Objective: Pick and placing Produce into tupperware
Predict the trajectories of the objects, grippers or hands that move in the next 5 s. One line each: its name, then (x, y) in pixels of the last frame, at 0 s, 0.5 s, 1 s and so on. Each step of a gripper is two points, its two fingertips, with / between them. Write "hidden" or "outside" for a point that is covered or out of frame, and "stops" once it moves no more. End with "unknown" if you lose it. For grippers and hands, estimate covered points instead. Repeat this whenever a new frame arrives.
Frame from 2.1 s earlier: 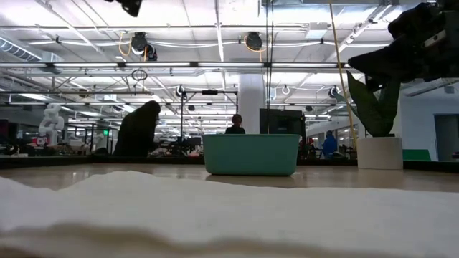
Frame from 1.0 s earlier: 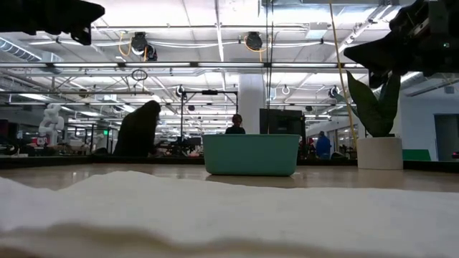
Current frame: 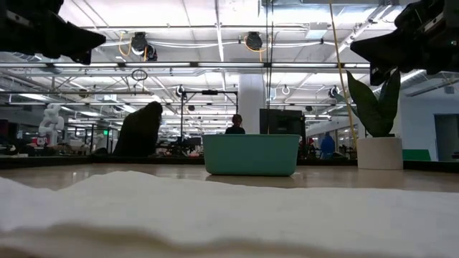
robot's left gripper: (105, 39)/(103, 38) (95, 39)/(92, 38) (102, 39)/(100, 37) (105, 45)/(103, 44) (105, 48)/(103, 47) (106, 54)/(104, 53) (105, 57)/(103, 56) (106, 59)/(104, 58) (102, 58)/(100, 57) (119, 46)/(118, 45) (152, 81)/(152, 80)
robot's right gripper: (354, 52)/(354, 52) (354, 54)/(354, 54) (354, 55)/(354, 55) (354, 62)/(354, 62) (358, 62)/(358, 62) (360, 56)/(360, 56) (361, 57)/(361, 57) (361, 57)/(361, 57) (361, 57)/(361, 57) (359, 57)/(359, 57) (357, 63)/(357, 63)

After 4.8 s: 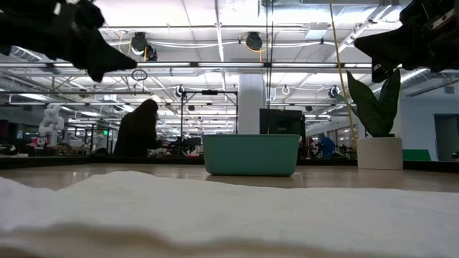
robot's left gripper: (137, 65)/(137, 64) (167, 102)/(166, 101) (179, 124)/(179, 123) (189, 131)/(189, 130) (192, 134)/(192, 133) (190, 140)/(189, 139) (189, 141)/(189, 140) (195, 138)/(195, 137) (207, 158)/(207, 158) stops
robot's right gripper: (358, 61)/(358, 61) (356, 66)/(356, 66) (354, 69)/(354, 69) (346, 61)/(346, 61) (320, 76)/(320, 76) (307, 118)/(307, 118) (306, 144)/(306, 144) (299, 150)/(299, 150) (299, 153)/(299, 153) (295, 148)/(295, 148) (295, 147)/(295, 147)

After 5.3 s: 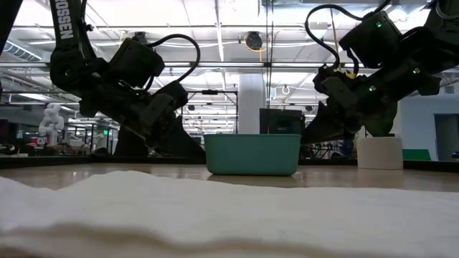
robot's left gripper: (208, 157)/(208, 157) (207, 158)/(207, 157) (207, 158)/(207, 157) (207, 157)/(208, 157) (208, 157)/(208, 156) (207, 158)/(207, 157) (205, 162)/(205, 161) (189, 142)/(189, 141) (171, 89)/(171, 89) (133, 59)/(133, 58) (120, 56)/(119, 56)
robot's right gripper: (293, 147)/(293, 147) (289, 153)/(289, 153) (289, 151)/(289, 151) (289, 152)/(289, 152) (290, 154)/(290, 154) (290, 154)/(290, 154) (295, 160)/(295, 160) (307, 144)/(307, 144) (323, 88)/(323, 88) (335, 67)/(335, 67) (338, 64)/(338, 64)

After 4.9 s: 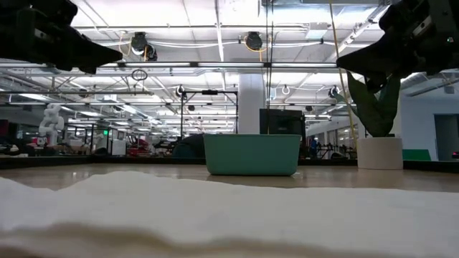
robot's left gripper: (122, 55)/(121, 55) (115, 54)/(114, 53) (111, 55)/(109, 55) (110, 55)/(109, 55) (106, 51)/(104, 50) (105, 51)/(103, 50) (105, 63)/(103, 61) (103, 54)/(101, 53) (107, 69)/(106, 68) (108, 65)/(106, 64) (108, 64)/(106, 63)
robot's right gripper: (337, 64)/(337, 64) (342, 51)/(342, 51) (350, 52)/(350, 52) (354, 50)/(354, 50) (361, 48)/(361, 48) (367, 51)/(367, 51) stops

